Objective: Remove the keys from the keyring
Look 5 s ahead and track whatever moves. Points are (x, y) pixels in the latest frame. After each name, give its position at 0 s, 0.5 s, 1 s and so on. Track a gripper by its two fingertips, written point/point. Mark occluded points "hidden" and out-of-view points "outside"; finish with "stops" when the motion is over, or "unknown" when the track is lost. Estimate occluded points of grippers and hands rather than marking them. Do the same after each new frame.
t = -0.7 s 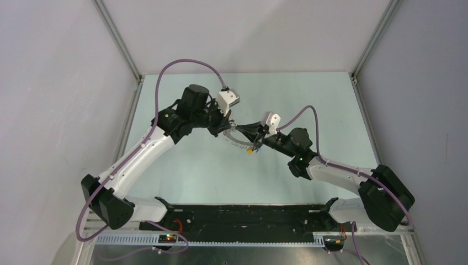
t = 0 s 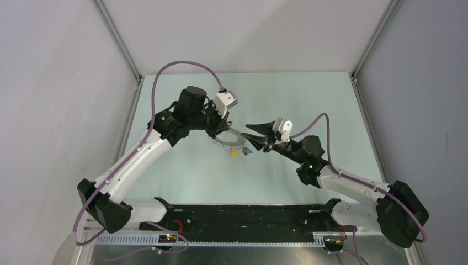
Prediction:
large metal keyring disc: (228, 138) (228, 137) (232, 139) (225, 136) (224, 139) (252, 129) (276, 125) (287, 125) (304, 92) (320, 92) (327, 94)
yellow-capped key: (234, 154) (227, 150) (246, 154) (233, 149) (225, 157) hidden (277, 144) (292, 147) (303, 116) (304, 87) (308, 87)
blue-capped key: (248, 151) (242, 150) (250, 152) hidden hidden hidden (293, 147) (300, 146) (312, 116) (317, 111) (317, 108)
key with black tag: (245, 152) (237, 150) hidden hidden (222, 156) hidden (289, 145) (297, 146) (307, 115) (305, 104) (307, 102)
robot's left gripper: (229, 128)/(229, 128) (229, 128)/(229, 128) (228, 127)/(228, 127) (227, 127)/(227, 127) (230, 129)/(230, 129) (206, 114)/(206, 114) (195, 108)/(195, 108) (184, 100)/(202, 100) (171, 91)/(193, 91) (160, 106)/(182, 106) (163, 111)/(185, 112)
robot's right gripper: (242, 132)/(246, 125) (230, 128)/(234, 121) (228, 127)/(230, 125) (233, 126)/(233, 126) (232, 127)/(232, 127) (263, 119)/(263, 119) (287, 115)/(287, 115) (297, 114)/(297, 114) (314, 68)/(324, 68) (332, 62)/(358, 68) (341, 92)/(368, 98)

